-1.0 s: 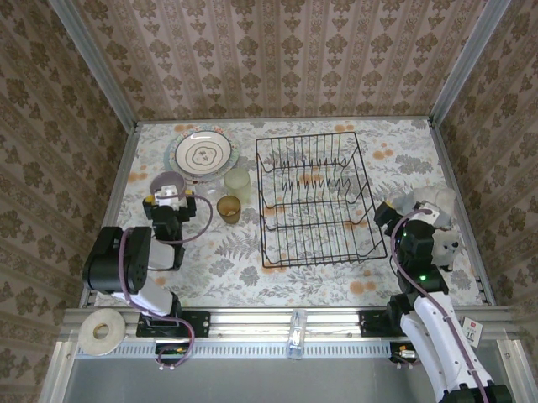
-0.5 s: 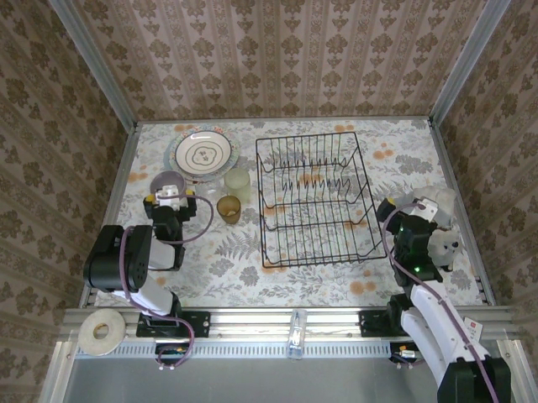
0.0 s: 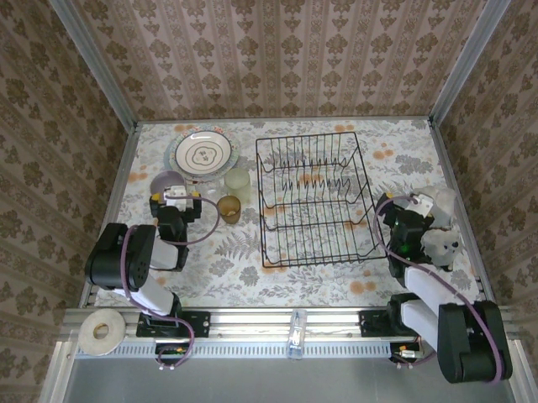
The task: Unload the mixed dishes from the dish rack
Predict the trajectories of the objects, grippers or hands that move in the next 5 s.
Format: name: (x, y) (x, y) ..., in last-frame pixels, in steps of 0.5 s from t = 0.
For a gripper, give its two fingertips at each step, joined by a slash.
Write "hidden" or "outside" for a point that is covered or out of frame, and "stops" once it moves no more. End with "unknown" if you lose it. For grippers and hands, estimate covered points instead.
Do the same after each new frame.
black wire dish rack: (315, 201) (315, 201) (315, 201) (311, 202) (306, 202) stops
robot's right gripper: (390, 195)/(419, 208) (383, 183)/(412, 193) (385, 182)/(414, 192) (374, 184)/(404, 190) (368, 184)/(397, 187) (366, 184)/(395, 187) stops

